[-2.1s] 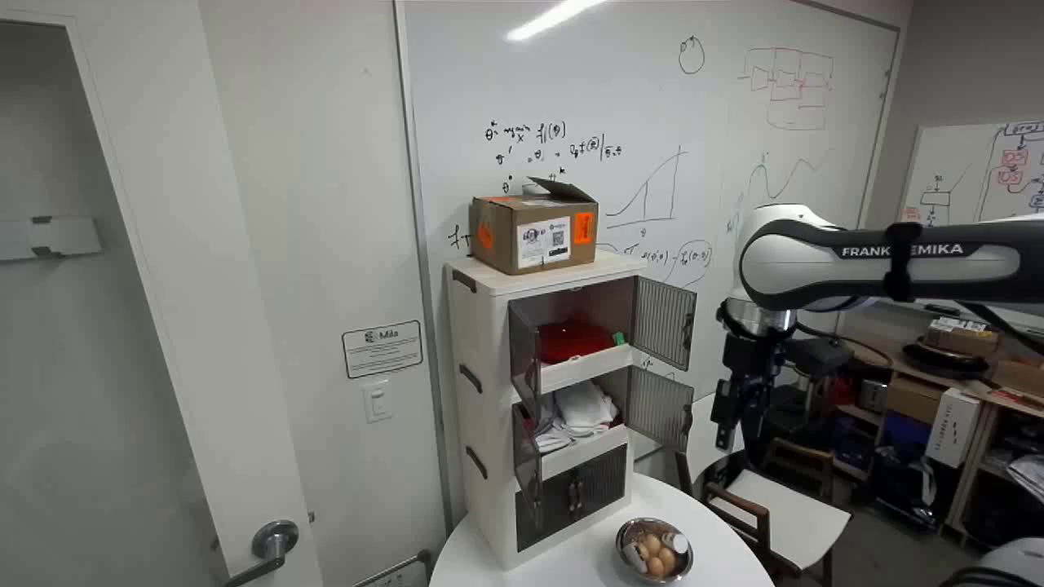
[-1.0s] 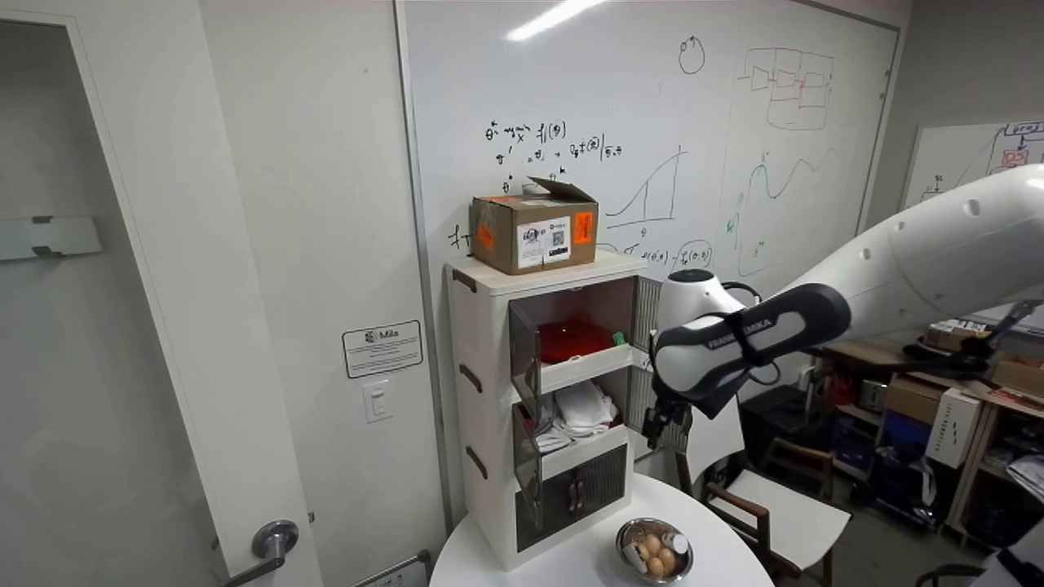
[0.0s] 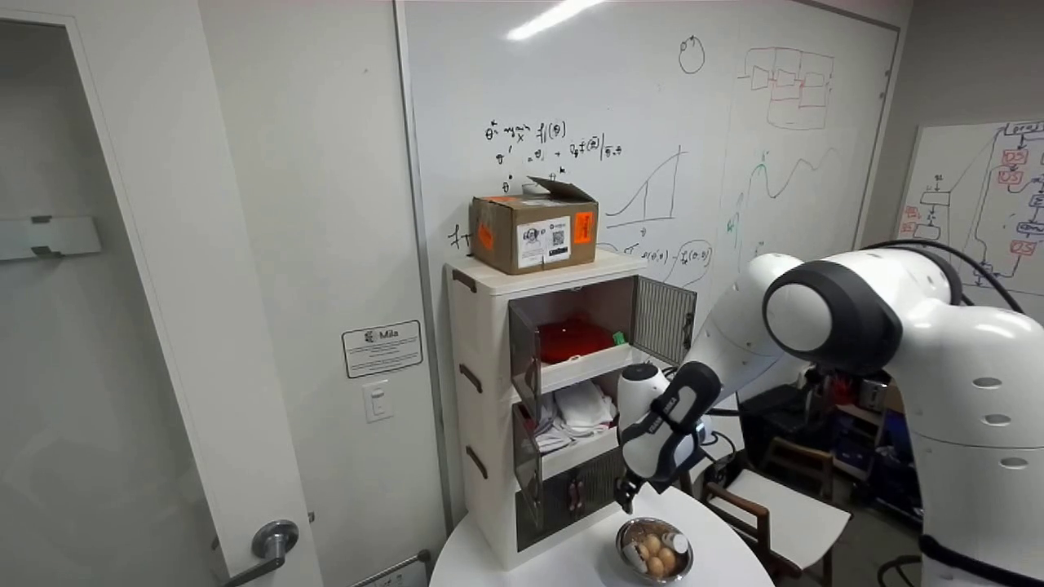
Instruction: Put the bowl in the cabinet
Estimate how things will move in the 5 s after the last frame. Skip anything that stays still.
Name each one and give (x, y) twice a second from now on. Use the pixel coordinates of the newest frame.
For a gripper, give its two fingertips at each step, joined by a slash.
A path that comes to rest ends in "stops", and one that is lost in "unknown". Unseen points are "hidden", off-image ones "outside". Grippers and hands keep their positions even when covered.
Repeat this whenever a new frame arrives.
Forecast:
gripper: (655, 488)/(629, 510) (657, 521)/(636, 546) (658, 524)/(639, 550) (652, 533)/(634, 562) (658, 533)/(639, 561) (666, 546)/(646, 572) (661, 562)/outside (649, 565)/outside (641, 578)/(637, 585) (635, 584)/(634, 585) (633, 577)/(632, 579)

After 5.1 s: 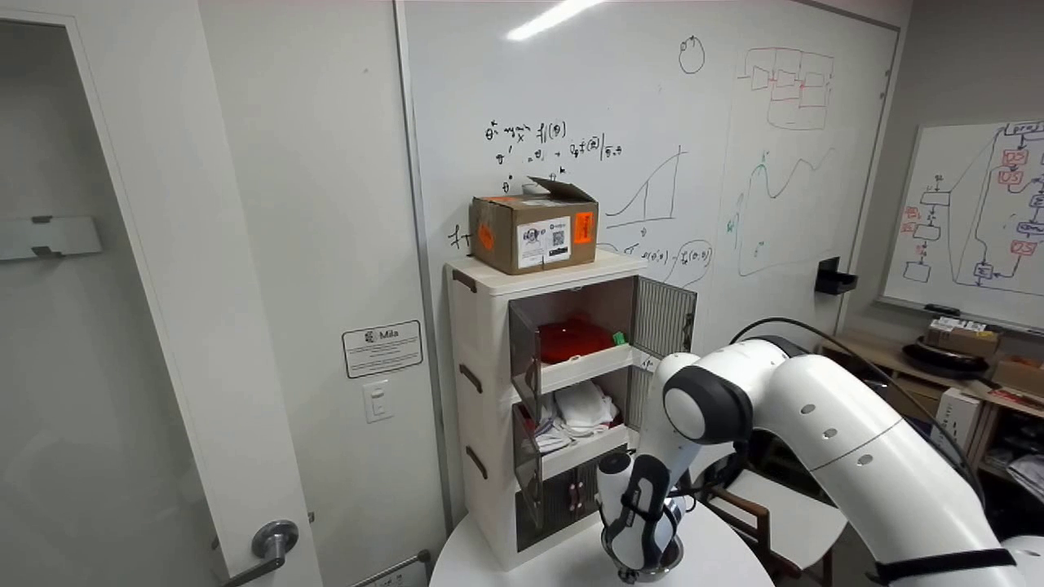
metal bowl with eggs: (643, 545) (641, 495) (635, 435) (625, 393) (615, 360) (604, 336) (592, 331) (586, 328) (586, 328) (591, 328) (600, 326)
gripper: (634, 575)/(634, 578) (644, 530)/(644, 533) (636, 461)/(636, 463) (631, 424)/(631, 426) (617, 379)/(617, 381) (601, 361)/(600, 363) (580, 350)/(580, 352) (572, 346)/(572, 347) (572, 345)/(572, 347) (574, 345)/(573, 346) (579, 338)/(578, 339)

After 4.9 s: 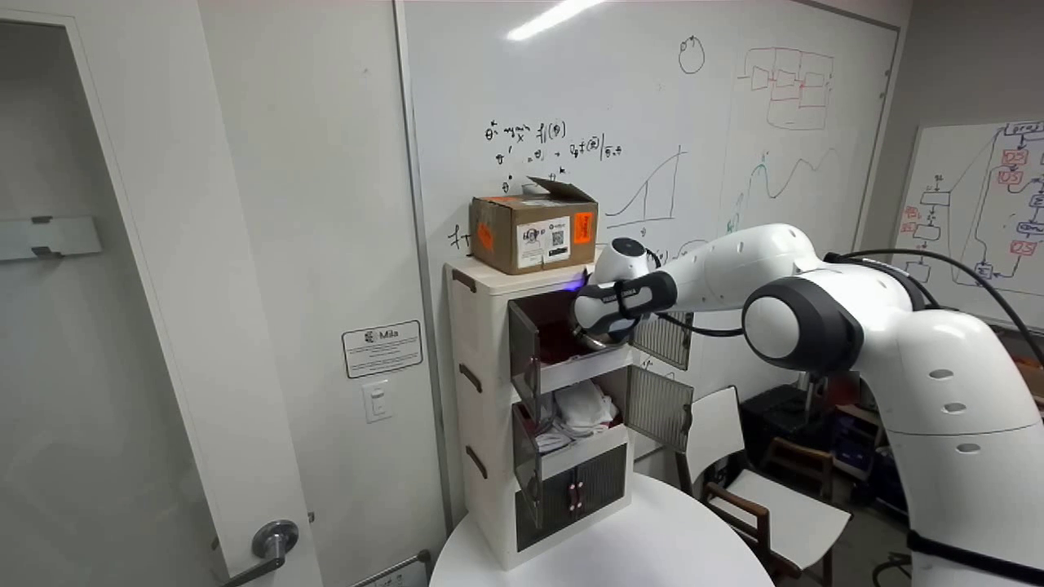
metal bowl with eggs: (600, 326) (597, 328) (592, 328) (587, 329) stops
gripper: (579, 338)/(578, 339) (575, 339)/(573, 340) (571, 342)/(570, 344) (569, 348)/(568, 350) (568, 349)/(567, 350) (574, 346)/(570, 354) (579, 331)/(570, 353) (582, 329)/(570, 353) (572, 357)/(554, 373) (618, 362)/(596, 381) (678, 435)/(659, 463)

